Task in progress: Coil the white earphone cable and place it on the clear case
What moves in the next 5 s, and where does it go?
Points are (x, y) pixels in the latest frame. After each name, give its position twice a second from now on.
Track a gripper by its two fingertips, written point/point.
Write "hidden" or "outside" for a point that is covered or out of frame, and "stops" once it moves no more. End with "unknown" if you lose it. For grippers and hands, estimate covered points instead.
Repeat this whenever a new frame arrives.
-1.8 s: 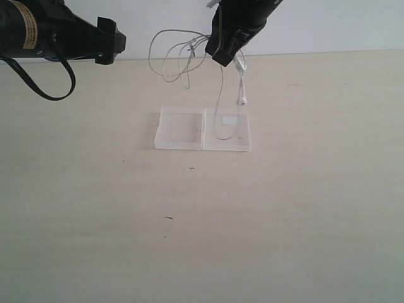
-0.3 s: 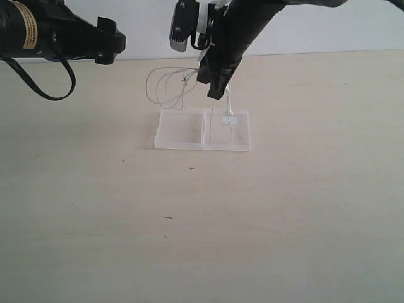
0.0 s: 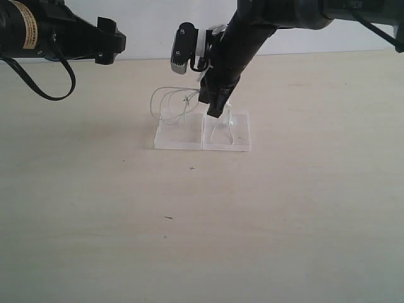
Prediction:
white earphone cable: (193, 113) (196, 116) (199, 122) (201, 123) (202, 127) (204, 130) stops
robot's right gripper: (203, 102)/(203, 101) (206, 113)/(206, 113) (214, 133)/(214, 131) (212, 134)/(214, 115) (217, 133)/(221, 110) (219, 111)/(224, 84) (232, 50)/(238, 40) outside (325, 29)/(325, 29) (371, 14)/(371, 14) outside

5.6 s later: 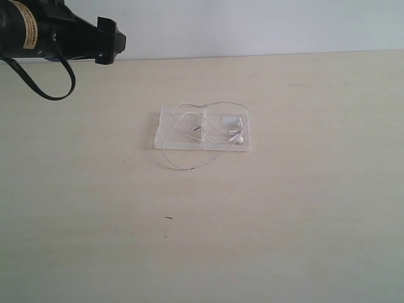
robot's left gripper: (73, 33)/(124, 43) (73, 33)/(124, 43) (73, 33)/(124, 43) (73, 33)/(124, 43) (73, 33)/(124, 43) outside/(106, 25) outside outside outside outside outside

